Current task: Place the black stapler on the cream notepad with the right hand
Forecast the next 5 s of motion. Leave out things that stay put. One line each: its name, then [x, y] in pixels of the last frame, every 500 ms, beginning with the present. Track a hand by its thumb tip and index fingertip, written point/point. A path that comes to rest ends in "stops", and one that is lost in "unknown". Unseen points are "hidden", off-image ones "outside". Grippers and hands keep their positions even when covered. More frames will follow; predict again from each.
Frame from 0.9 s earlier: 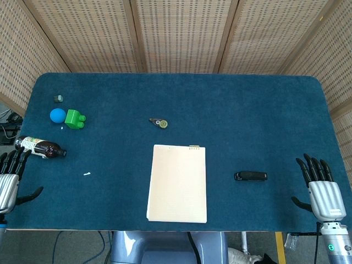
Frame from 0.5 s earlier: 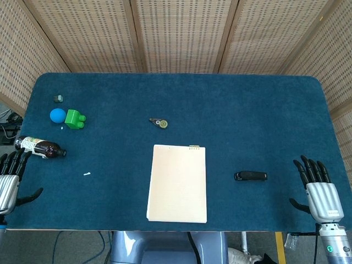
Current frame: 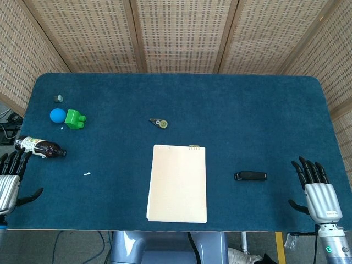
black stapler: [251, 176] [251, 176] [251, 176] [251, 176] [251, 176] [249, 175] [221, 179] [192, 185] [172, 192] [174, 196] [174, 195]
left robot hand: [43, 189]/[31, 152] [43, 188]/[32, 151] [44, 188]/[33, 151] [45, 188]/[35, 151] [47, 188]/[37, 153] [50, 190]/[41, 154] [47, 189]/[38, 153] [42, 187]/[31, 151] [39, 185]/[27, 150] stops
right robot hand: [289, 201]/[292, 162] [280, 195]/[281, 165] [272, 189]/[271, 167] [262, 186]/[261, 165] [250, 186]/[249, 167] [247, 181]/[248, 167] [219, 185]/[219, 170] [191, 191]/[188, 176] [172, 198]/[166, 181] [178, 199]/[170, 172] [211, 185]/[201, 156]

